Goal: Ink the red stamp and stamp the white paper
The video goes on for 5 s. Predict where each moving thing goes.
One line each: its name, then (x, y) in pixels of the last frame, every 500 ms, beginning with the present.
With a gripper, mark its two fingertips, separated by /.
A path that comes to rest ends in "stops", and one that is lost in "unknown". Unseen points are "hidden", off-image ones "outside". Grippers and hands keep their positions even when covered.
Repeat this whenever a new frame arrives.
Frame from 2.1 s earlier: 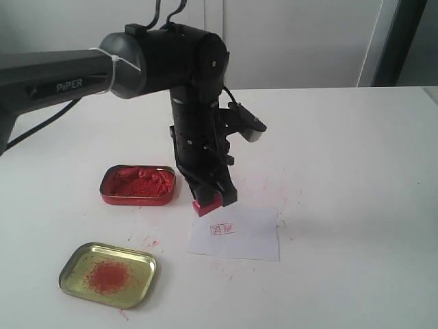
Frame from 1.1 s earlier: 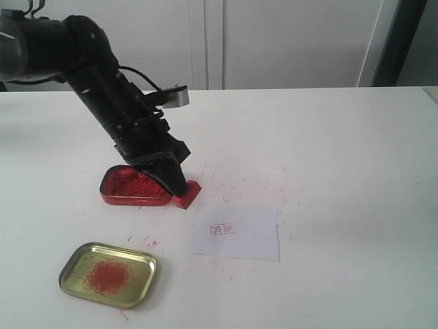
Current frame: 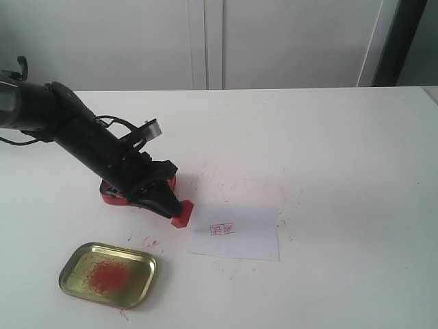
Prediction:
red stamp: (177, 211) (174, 215) (170, 218) (166, 219) stops
robot's left gripper: (175, 206)/(183, 203) (174, 208)/(182, 206) (165, 212)/(183, 206) (146, 208)/(166, 204) (141, 195)/(150, 193) (144, 194)/(146, 194) (121, 176)/(123, 175) (64, 159)/(67, 159) (4, 162)/(7, 161) outside outside

